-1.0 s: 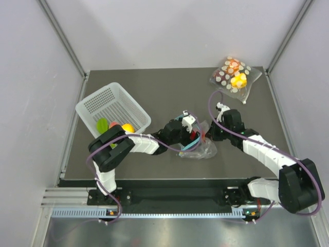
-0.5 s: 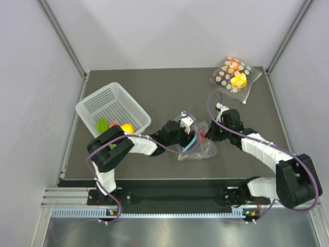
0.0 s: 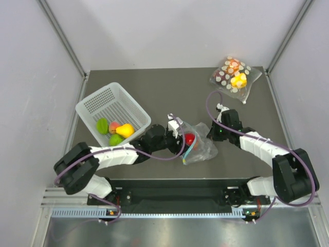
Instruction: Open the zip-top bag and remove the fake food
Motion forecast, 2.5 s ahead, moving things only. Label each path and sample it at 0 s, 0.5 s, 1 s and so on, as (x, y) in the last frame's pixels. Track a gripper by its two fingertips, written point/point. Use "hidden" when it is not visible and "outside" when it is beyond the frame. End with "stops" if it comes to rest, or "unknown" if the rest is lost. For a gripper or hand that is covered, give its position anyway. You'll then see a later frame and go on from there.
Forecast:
clear zip-top bag with blue seal: (197, 141) (195, 141) (201, 138) (204, 137) stops
red fake fruit: (190, 139) (178, 144) (139, 114) (118, 111) (114, 115) (116, 115)
robot's left gripper: (183, 140)/(190, 147) (170, 142)/(178, 151) (128, 120)/(140, 120) (104, 111)/(117, 106) (102, 110)/(118, 104) (99, 106)/(117, 100)
robot's right gripper: (207, 136)/(207, 136) (211, 132)/(211, 132) (218, 126)/(218, 126) (214, 122)/(224, 123) (213, 120)/(230, 122) (222, 112)/(240, 113)

